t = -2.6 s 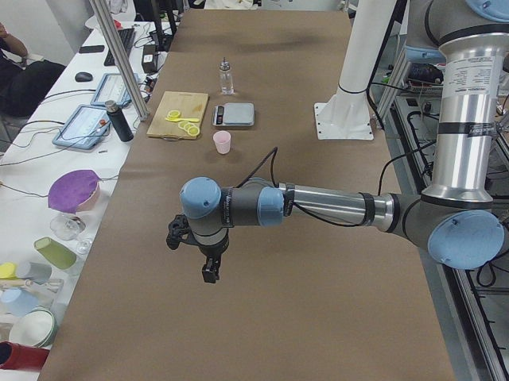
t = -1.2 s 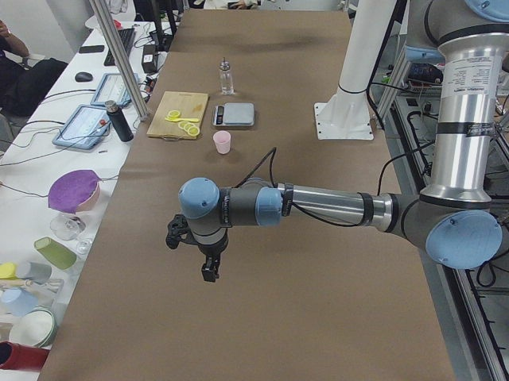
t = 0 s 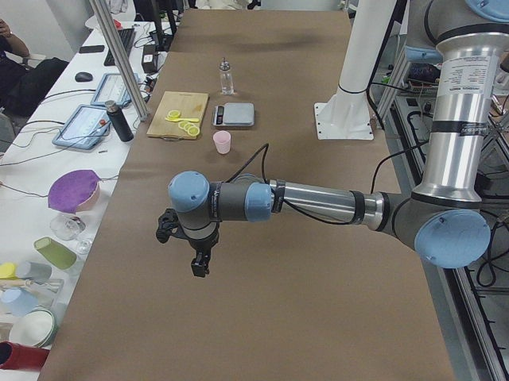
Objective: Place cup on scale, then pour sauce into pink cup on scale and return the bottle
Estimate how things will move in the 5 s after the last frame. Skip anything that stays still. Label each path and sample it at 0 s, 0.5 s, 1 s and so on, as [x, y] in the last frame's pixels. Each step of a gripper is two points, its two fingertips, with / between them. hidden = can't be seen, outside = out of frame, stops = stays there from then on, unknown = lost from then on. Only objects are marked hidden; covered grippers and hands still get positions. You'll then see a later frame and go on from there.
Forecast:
pink plastic cup: [222, 142] [222, 142] [222, 142] [222, 142] [222, 142] [221, 139] [219, 136] [218, 133] [216, 113] [220, 101] [227, 102]
robot's left gripper: [206, 272]/[215, 243] [204, 269]/[213, 240] [192, 207]/[197, 183] [209, 154]/[209, 136] [217, 149]/[215, 134] [221, 149]/[219, 135] [223, 148]/[223, 143] [221, 140]/[221, 139] [217, 116]/[217, 116] [224, 102]/[223, 102] [231, 106]/[231, 106]
robot's right gripper: [262, 6]/[262, 1] [260, 6]/[260, 0] [256, 5]/outside [256, 5]/[256, 1] [255, 5]/[255, 1] [254, 5]/[254, 0] [254, 4]/[254, 0] [254, 5]/[254, 1] [253, 4]/[253, 1] stops

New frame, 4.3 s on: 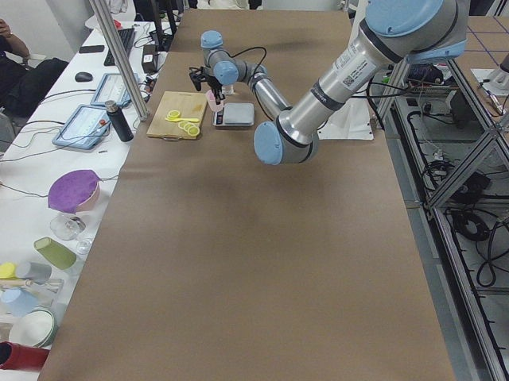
pink plastic cup: [215, 101] [225, 102] [228, 102] [231, 103] stops
robot's left gripper: [219, 104]/[219, 104] [229, 105]/[229, 105] [233, 107]/[233, 107] [238, 108]/[237, 107] [241, 106]/[236, 96] [227, 107]/[221, 94] [214, 118]/[209, 105] [210, 131]/[207, 117] [208, 138]/[207, 124] stops
robot's right gripper: [252, 4]/[252, 1] [252, 3]/outside [250, 3]/outside [250, 3]/outside [249, 2]/outside [249, 8]/[245, 3] [244, 22]/[242, 15] [246, 42]/[244, 34] [251, 64]/[250, 54] [247, 75]/[245, 66] [242, 77]/[238, 68]

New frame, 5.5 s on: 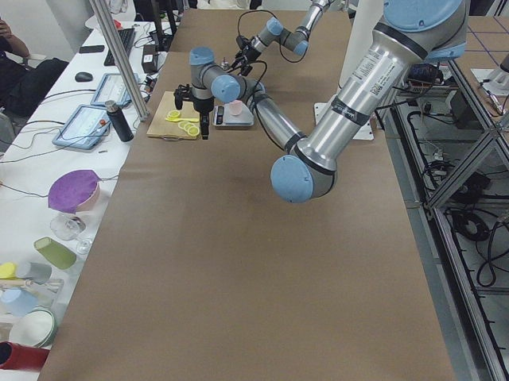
clear glass sauce bottle: [226, 79] [226, 79] [226, 79] [226, 79] [226, 79] [226, 78] [225, 75] [225, 70] [225, 67] [226, 69] [227, 71]
robot's left gripper: [205, 139]/[205, 124] [205, 139]/[205, 124] [205, 140]/[205, 125] [205, 140]/[205, 125] [205, 140]/[205, 126] [205, 140]/[205, 126] [206, 140]/[205, 126] [206, 140]/[205, 125] [199, 149]/[201, 133] [194, 162]/[196, 146] [195, 172]/[198, 156]
robot's right gripper: [237, 78]/[233, 68] [235, 79]/[231, 68] [233, 82]/[229, 72] [233, 85]/[228, 76] [232, 85]/[228, 75] [231, 85]/[226, 75] [227, 83]/[224, 76] [221, 73]/[217, 66] [226, 74]/[222, 64] stops

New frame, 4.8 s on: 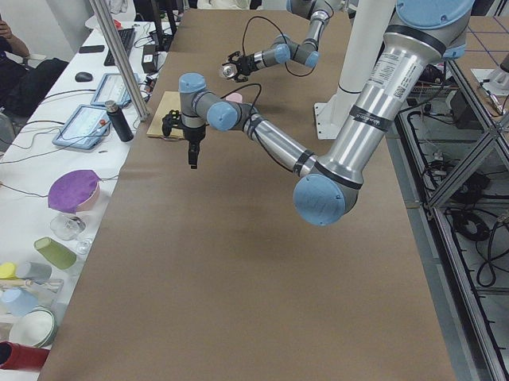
clear glass sauce bottle: [227, 71] [227, 71] [227, 71] [227, 70] [227, 69] [226, 67] [226, 63] [227, 59] [229, 58] [231, 59] [232, 62]
robot's left gripper: [194, 168]/[197, 152] [195, 175]/[198, 159] [195, 179]/[198, 162] [195, 182]/[197, 165] [193, 183]/[196, 167] [193, 183]/[196, 166] [192, 180]/[194, 164] stops
robot's right gripper: [228, 78]/[224, 66] [228, 74]/[225, 62] [226, 74]/[224, 63] [227, 74]/[226, 63] [227, 73]/[226, 62] [225, 75]/[222, 62] [226, 66]/[224, 53] [229, 64]/[227, 54] [229, 62]/[229, 54] [232, 64]/[231, 57] [233, 67]/[231, 59]

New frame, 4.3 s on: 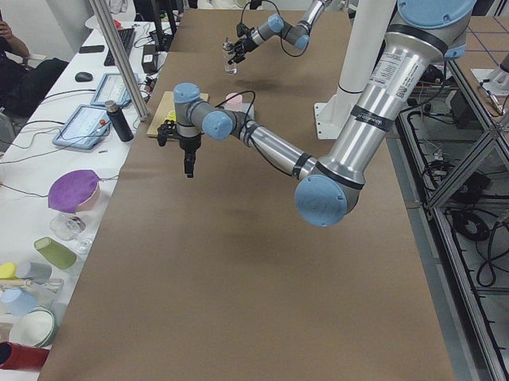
clear glass sauce bottle: [230, 58] [231, 61] [233, 63] [235, 66] stops
robot's right gripper: [230, 63]/[230, 56] [233, 65]/[231, 57] [234, 68]/[232, 61] [236, 70]/[234, 64] [235, 70]/[233, 64] [235, 71]/[233, 65] [235, 72]/[233, 66] [235, 73]/[233, 66] [235, 73]/[233, 67] [236, 73]/[233, 64] [243, 68]/[239, 60]

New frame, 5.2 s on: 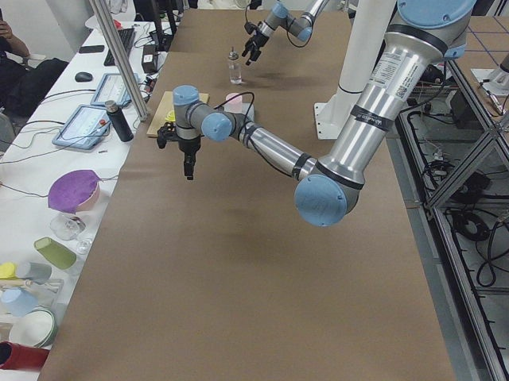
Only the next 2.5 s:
robot's left gripper: [191, 179]/[193, 163] [190, 178]/[193, 162] [186, 177]/[189, 160] [166, 197]/[173, 179] [156, 243]/[162, 219] [179, 268]/[181, 240]
robot's right gripper: [248, 65]/[244, 57] [254, 50]/[250, 42] [243, 29]/[241, 21] [242, 15]/[240, 6] [248, 8]/[248, 1] [251, 4]/outside

